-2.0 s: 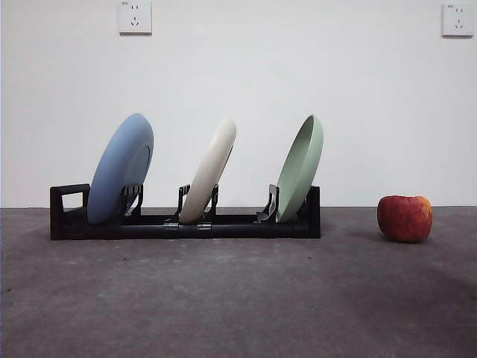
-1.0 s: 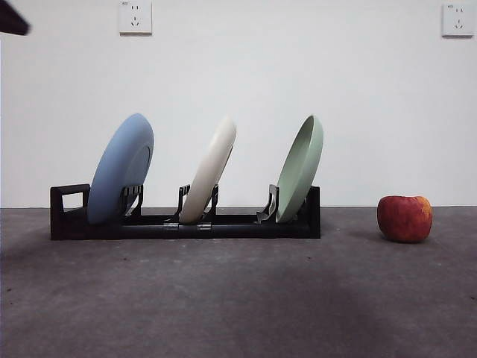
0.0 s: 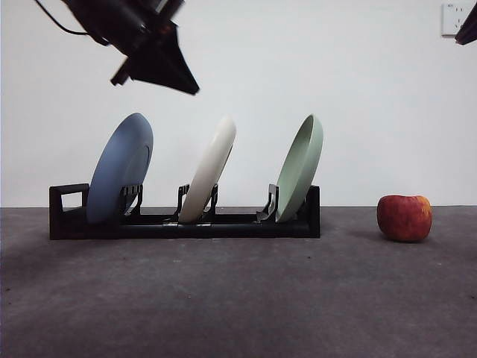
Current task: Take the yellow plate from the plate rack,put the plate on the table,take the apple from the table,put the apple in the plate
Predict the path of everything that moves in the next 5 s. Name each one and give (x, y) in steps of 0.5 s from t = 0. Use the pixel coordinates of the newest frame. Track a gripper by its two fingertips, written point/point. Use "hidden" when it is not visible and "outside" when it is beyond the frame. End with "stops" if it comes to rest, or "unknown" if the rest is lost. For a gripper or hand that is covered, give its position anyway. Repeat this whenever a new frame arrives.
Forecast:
pale yellow plate: (208, 170) (208, 170) (208, 170) (208, 170) (204, 144) (196, 41) (205, 23) (172, 136) (202, 236) (202, 279) (202, 279)
left gripper: (195, 94)/(198, 89) (203, 128)/(242, 103) (210, 146)/(252, 128) (218, 140)/(236, 138) (220, 135)/(227, 137) outside outside (164, 107)/(158, 113) (195, 240)/(193, 253) (216, 266)/(224, 254) (243, 67)/(294, 24)
right gripper: (455, 39)/(461, 44) (458, 40)/(463, 46) (459, 42)/(465, 47) (464, 44)/(469, 49) (464, 44)/(469, 49) (464, 44)/(469, 49) (462, 43)/(467, 48) (456, 39)/(461, 44) (454, 43)/(459, 48) (456, 47)/(462, 52) (426, 89)/(473, 105)

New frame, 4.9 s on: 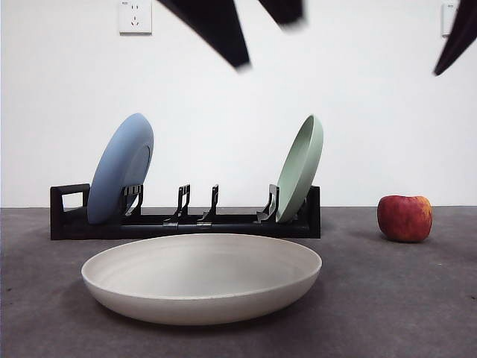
red apple: (405, 219) (405, 219) (405, 219) (417, 202) (394, 150) (213, 165) (201, 235) (198, 249) stops
right gripper: (435, 74)/(476, 89) (390, 146)/(457, 165) (384, 191)/(441, 203) (391, 201)/(447, 207) (365, 145)/(431, 153) (179, 159)/(255, 175) (165, 233)/(242, 235) (160, 250)/(239, 254) (188, 130)/(280, 167) (231, 0)/(333, 60) outside

